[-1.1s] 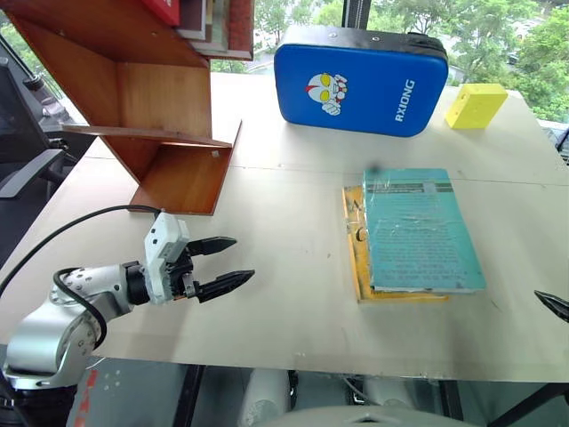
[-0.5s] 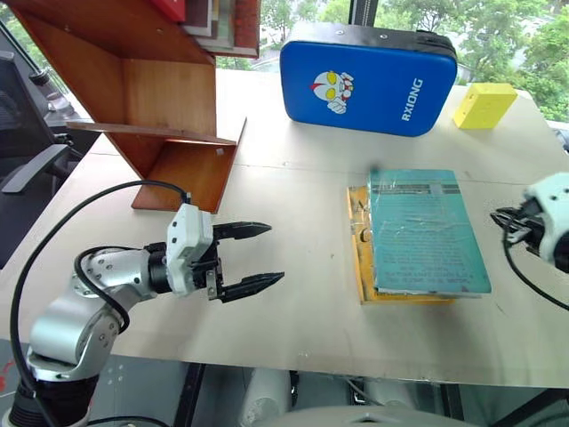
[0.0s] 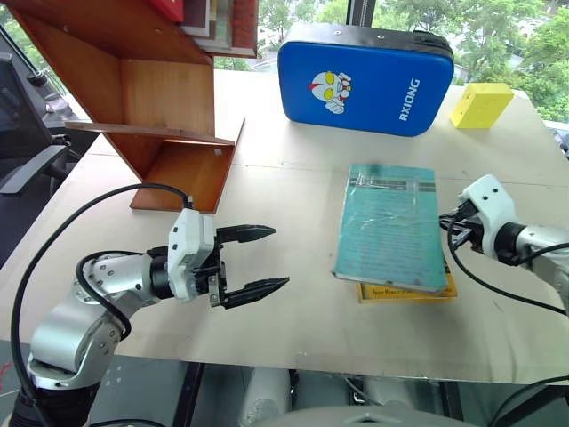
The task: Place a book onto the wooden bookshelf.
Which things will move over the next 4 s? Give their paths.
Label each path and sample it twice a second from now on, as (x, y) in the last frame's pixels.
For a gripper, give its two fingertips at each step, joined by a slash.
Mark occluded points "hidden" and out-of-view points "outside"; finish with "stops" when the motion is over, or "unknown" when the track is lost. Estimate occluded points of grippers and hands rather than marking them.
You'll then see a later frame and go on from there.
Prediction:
teal book: (390, 226) (377, 223) (374, 223) (361, 209) (337, 163) (281, 64) (151, 110) (145, 117) (147, 117)
left gripper: (276, 230)/(290, 278) (299, 222)/(302, 255) (326, 211)/(316, 226) (334, 208)/(324, 216) (305, 172)/(302, 178) (229, 63)/(234, 79) (167, 113)/(165, 121) (207, 141)/(215, 161) (271, 185)/(288, 206)
right gripper: (430, 219)/(433, 223) (454, 229)/(442, 251) (496, 241)/(466, 284) (505, 238)/(471, 284) (489, 225)/(458, 269) (451, 180)/(426, 226) (439, 160)/(414, 215) (432, 165)/(411, 218) (428, 170)/(411, 219)

